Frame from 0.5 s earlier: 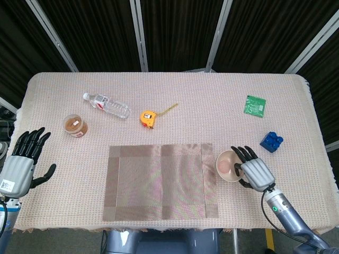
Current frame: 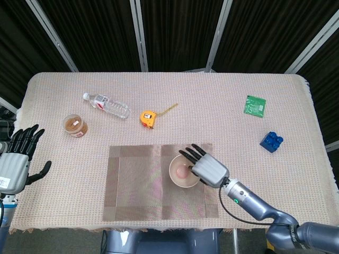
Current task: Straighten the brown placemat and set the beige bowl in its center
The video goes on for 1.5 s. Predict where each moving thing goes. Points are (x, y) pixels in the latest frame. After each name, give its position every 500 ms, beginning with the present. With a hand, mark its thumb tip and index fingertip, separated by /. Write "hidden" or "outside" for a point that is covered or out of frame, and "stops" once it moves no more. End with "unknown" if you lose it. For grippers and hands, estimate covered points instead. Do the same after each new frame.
beige bowl: (185, 171) (159, 180) (160, 177) (160, 177)
left robot hand: (49, 162)/(43, 130) (45, 161)/(38, 129) (45, 162)/(38, 130) (39, 164)/(31, 132)
right robot hand: (199, 178)/(193, 173) (171, 184)/(165, 179) (178, 180)/(160, 163) (209, 175)/(189, 147)

